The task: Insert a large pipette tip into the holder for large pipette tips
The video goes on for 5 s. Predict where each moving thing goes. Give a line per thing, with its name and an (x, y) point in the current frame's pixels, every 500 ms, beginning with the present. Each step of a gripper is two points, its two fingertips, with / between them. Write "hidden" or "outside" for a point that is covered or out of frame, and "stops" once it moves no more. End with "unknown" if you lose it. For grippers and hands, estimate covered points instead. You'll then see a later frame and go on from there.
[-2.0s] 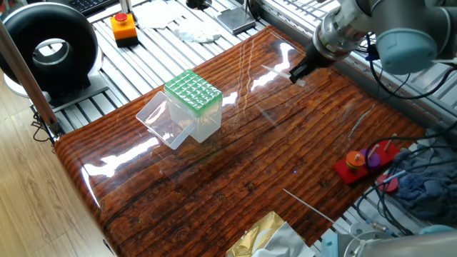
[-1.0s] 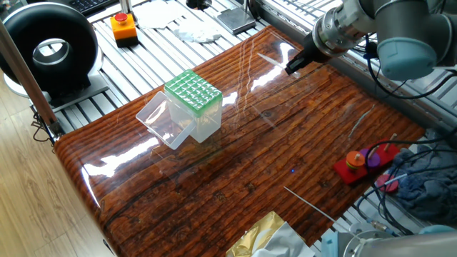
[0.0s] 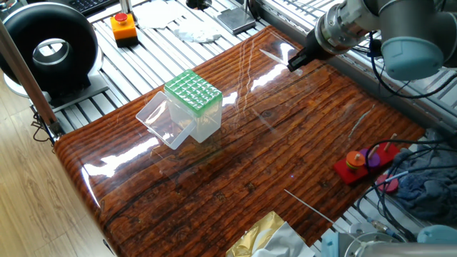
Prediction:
large translucent pipette tip: (282, 63) (285, 64) (286, 64) (284, 64) (279, 66) (276, 68) (269, 67) (257, 66) (249, 66) (242, 69) (237, 73)
gripper: (293, 67)/(293, 67) (296, 70)/(296, 70) (297, 69)/(297, 68) (300, 69)/(301, 69) (293, 70)/(293, 69) (290, 71)/(290, 71) (287, 72)/(287, 72) (272, 70)/(272, 69) (264, 68)/(264, 68) (255, 71)/(255, 71) (250, 76)/(251, 76)

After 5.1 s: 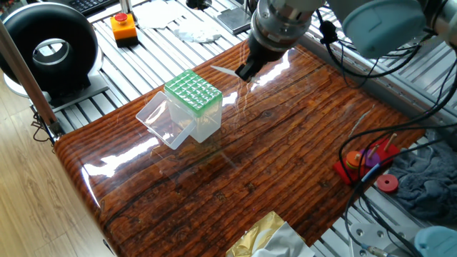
large translucent pipette tip: (236, 74) (234, 75) (232, 73) (229, 69) (228, 67) (223, 62) (209, 46) (199, 37) (200, 32) (207, 31) (217, 33)
gripper: (249, 77)/(250, 77) (247, 80)/(248, 80) (246, 79)/(246, 79) (243, 73)/(243, 73) (240, 71)/(240, 71) (234, 67)/(234, 67) (222, 54)/(222, 53) (212, 45)/(212, 45) (214, 35)/(215, 35) (217, 33)/(217, 33) (230, 35)/(230, 34)

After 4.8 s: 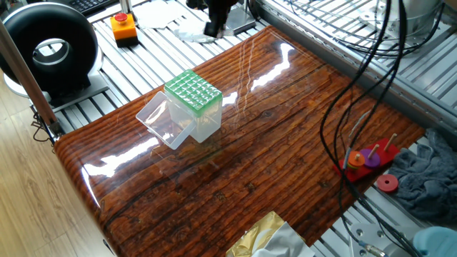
large translucent pipette tip: (210, 31) (228, 36) (240, 36) (252, 37) (253, 36) (248, 36) (241, 35) (232, 36) (231, 45) (232, 49) (233, 44)
gripper: (220, 34)/(221, 34) (239, 38)/(239, 38) (255, 43)/(255, 42) (264, 33)/(263, 33) (262, 21)/(262, 20) (257, 31)/(257, 30) (249, 26)/(249, 25) (239, 29)/(239, 28) (240, 37)/(239, 36) (241, 39)/(241, 39) (241, 33)/(241, 33)

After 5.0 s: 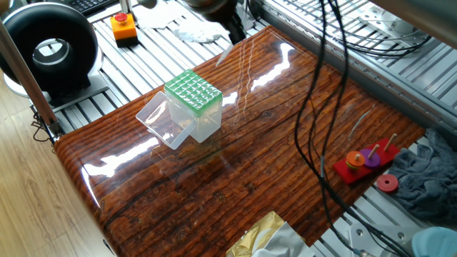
large translucent pipette tip: (233, 44) (227, 35) (221, 26) (213, 32) (207, 45) (204, 53) (202, 57) (202, 59) (202, 60) (201, 61) (201, 64)
gripper: (242, 34)/(242, 33) (224, 23)/(224, 23) (220, 15)/(220, 15) (219, 21)/(218, 21) (213, 31)/(213, 30) (208, 40)/(208, 40) (206, 47)/(206, 46) (206, 50)/(206, 49) (206, 51)/(206, 51) stops

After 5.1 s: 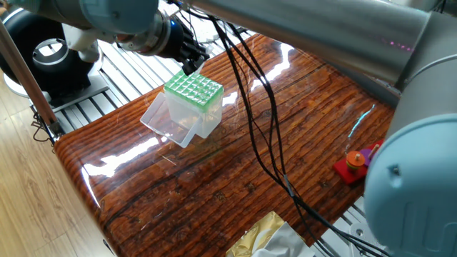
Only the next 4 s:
large translucent pipette tip: (201, 65) (204, 71) (196, 84) stops
gripper: (206, 56)/(206, 55) (211, 65)/(210, 63) (212, 63)/(205, 47) (206, 59)/(199, 44) (189, 58)/(189, 56) (152, 64)/(152, 63) (121, 45)/(122, 45) (113, 46)/(113, 46) (113, 48)/(113, 48)

